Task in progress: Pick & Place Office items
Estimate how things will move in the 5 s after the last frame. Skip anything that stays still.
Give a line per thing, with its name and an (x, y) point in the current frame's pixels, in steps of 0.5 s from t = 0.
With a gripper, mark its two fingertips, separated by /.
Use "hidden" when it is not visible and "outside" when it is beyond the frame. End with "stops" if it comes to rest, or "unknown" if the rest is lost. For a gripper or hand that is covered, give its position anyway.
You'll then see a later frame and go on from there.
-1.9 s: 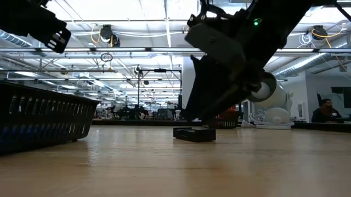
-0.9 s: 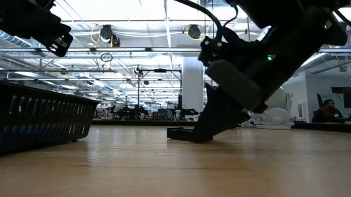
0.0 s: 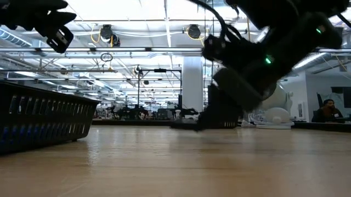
black stapler: (189, 125) (175, 62) (169, 51) (165, 43) (165, 43) (164, 42) (163, 42) hidden hidden hidden hidden
robot's left gripper: (74, 16)/(66, 6) (100, 40)/(93, 19) (125, 61)/(123, 31) (158, 49)/(158, 17) (169, 50)/(171, 20) (169, 42)/(170, 36) (162, 23)/(161, 17) outside outside outside outside
robot's right gripper: (198, 110)/(204, 109) (188, 61)/(192, 60) (178, 46)/(183, 45) (178, 46)/(183, 44) (179, 47)/(184, 45) (179, 46)/(184, 45) (186, 26)/(192, 26) (236, 6)/(240, 12) (240, 40)/(237, 51) (247, 40)/(245, 50) (262, 35)/(259, 45)

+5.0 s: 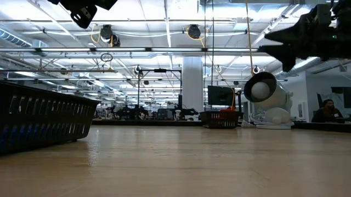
robot's left gripper: outside outside outside (43, 18)/(33, 9) (23, 85)/(4, 76) (25, 37)/outside outside outside outside (85, 26)/(73, 14) (89, 44)/(82, 36)
robot's right gripper: (262, 35)/(259, 45) (267, 40)/(263, 50) (271, 52)/(267, 60) (271, 60)/(268, 66) stops

